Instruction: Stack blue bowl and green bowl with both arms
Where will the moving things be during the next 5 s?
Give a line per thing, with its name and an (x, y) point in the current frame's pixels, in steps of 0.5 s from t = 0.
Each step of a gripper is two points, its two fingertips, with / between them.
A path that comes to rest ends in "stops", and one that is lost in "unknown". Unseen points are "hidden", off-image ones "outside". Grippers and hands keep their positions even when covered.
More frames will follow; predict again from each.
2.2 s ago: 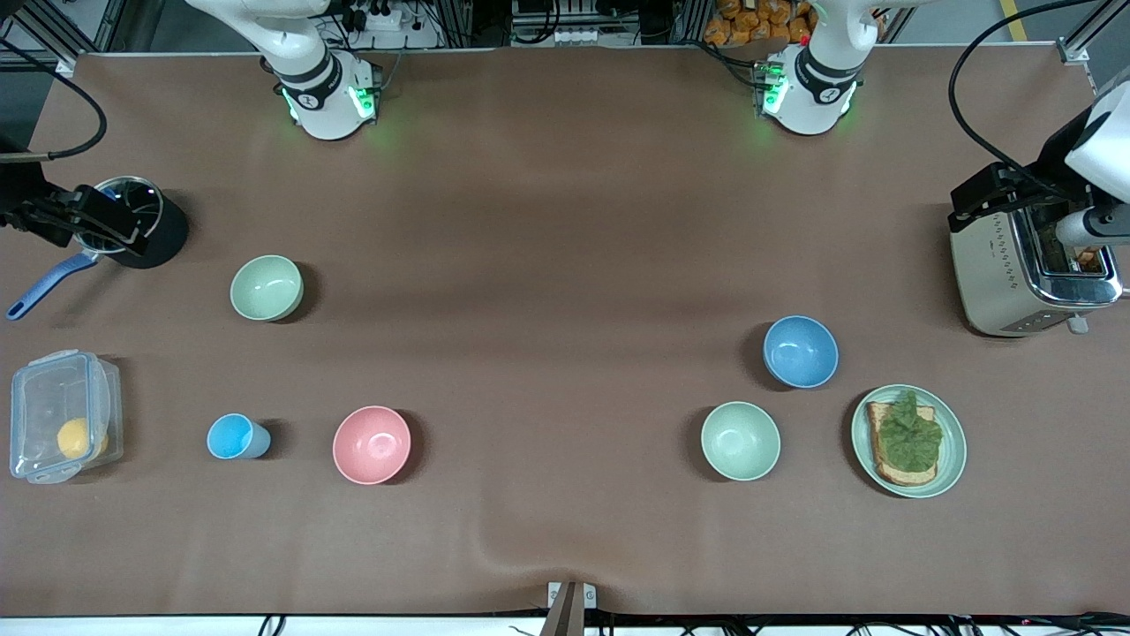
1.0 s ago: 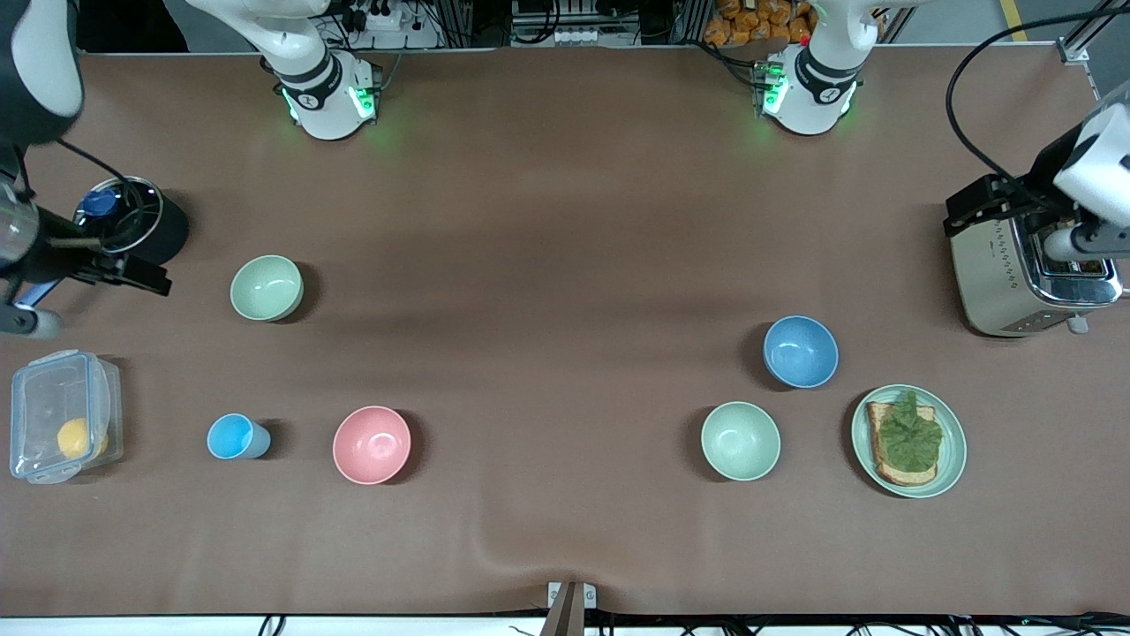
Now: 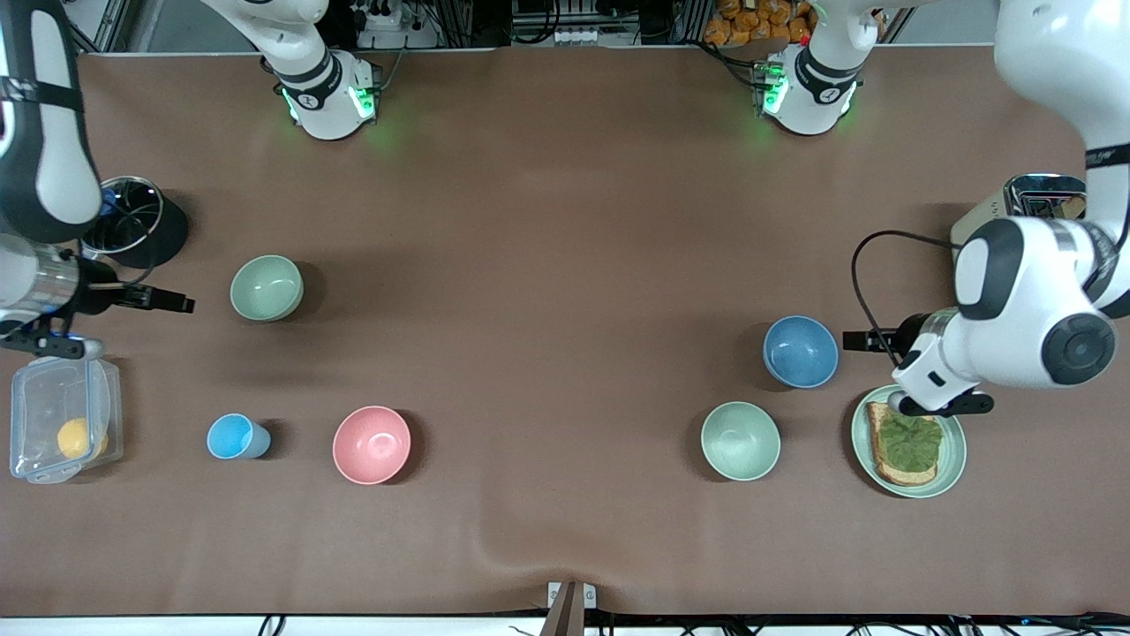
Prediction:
green bowl: (267, 288) (267, 288) (267, 288) (267, 288) (267, 288) (285, 292) (304, 297) (422, 285) (504, 278) (533, 268) (548, 263)
blue bowl: (800, 352) (800, 352) (800, 352) (800, 352) (800, 352) (807, 357) (814, 362) (820, 364) (821, 364) (780, 354) (747, 343)
robot's left gripper: (847, 340)/(900, 338) (830, 348)/(880, 345) (815, 356)/(861, 353) (807, 350)/(851, 348) (818, 349)/(833, 348) (829, 354)/(832, 353) (843, 359)/(847, 359) (850, 360)/(853, 360) (850, 361)/(853, 360) (824, 358)/(827, 358) (779, 339)/(782, 338)
robot's right gripper: (143, 299)/(191, 306) (190, 299)/(231, 298) (212, 299)/(251, 296) (217, 305)/(252, 302) (230, 308)/(253, 306) (244, 306)/(247, 306) (276, 302)/(278, 302) (396, 287)/(399, 287) (476, 275)/(478, 276) (514, 265)/(516, 265) (521, 262)/(524, 262)

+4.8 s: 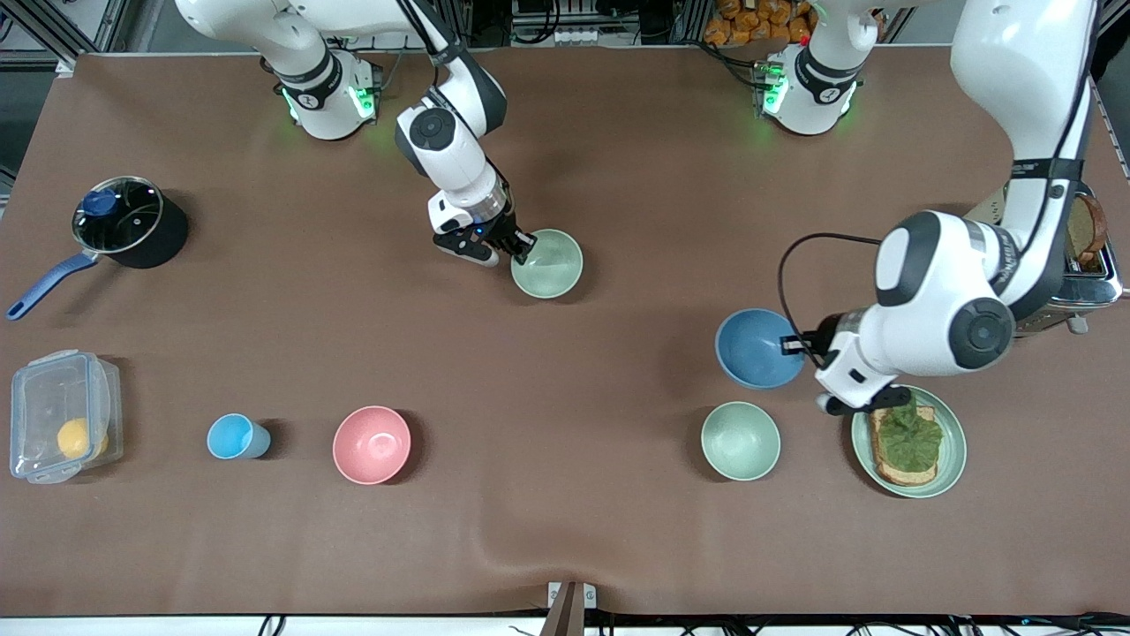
blue bowl: (757, 348) (736, 338) (714, 327) (693, 317) (654, 302) (614, 286) (574, 271) (552, 262) stops
robot's left gripper: (788, 343)/(792, 343) (782, 339)/(785, 338) (781, 338)/(784, 337) (725, 309)/(728, 308) (664, 289)/(668, 289) (639, 280)/(642, 279) (601, 262)/(605, 261) (580, 251)/(583, 251) (568, 250)/(584, 246) (559, 272)/(605, 259) (652, 330)/(702, 311)
robot's right gripper: (520, 261)/(522, 262) (519, 263)/(523, 264) (504, 262)/(532, 273) (478, 254)/(512, 280) (479, 260)/(498, 299) (495, 270)/(508, 310) stops

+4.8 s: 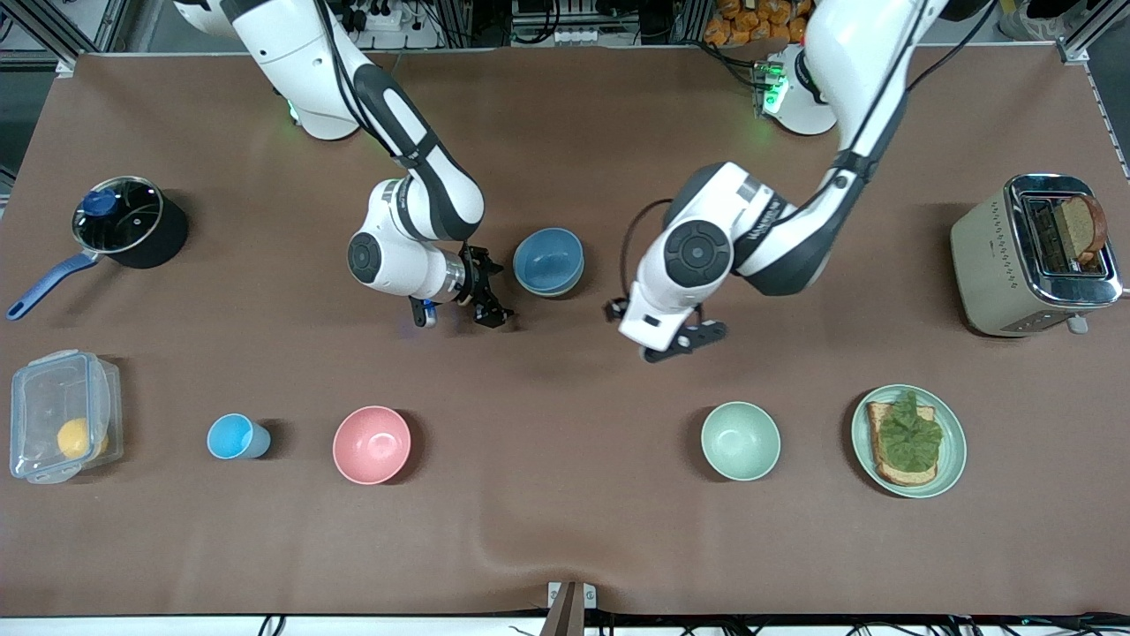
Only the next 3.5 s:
robot's left gripper: (619, 313)/(668, 296) (737, 360)/(790, 343) (829, 340)/(891, 330) (900, 263)/(972, 253) (899, 236)/(974, 233) (908, 225)/(983, 227) (907, 221)/(982, 224) (928, 225)/(1002, 225)
robot's right gripper: (500, 271)/(510, 312) (462, 265)/(477, 306) (427, 263)/(446, 304) (376, 261)/(400, 302) (293, 261)/(326, 298) (164, 269)/(204, 297) (108, 241)/(162, 261) (98, 228)/(157, 243)

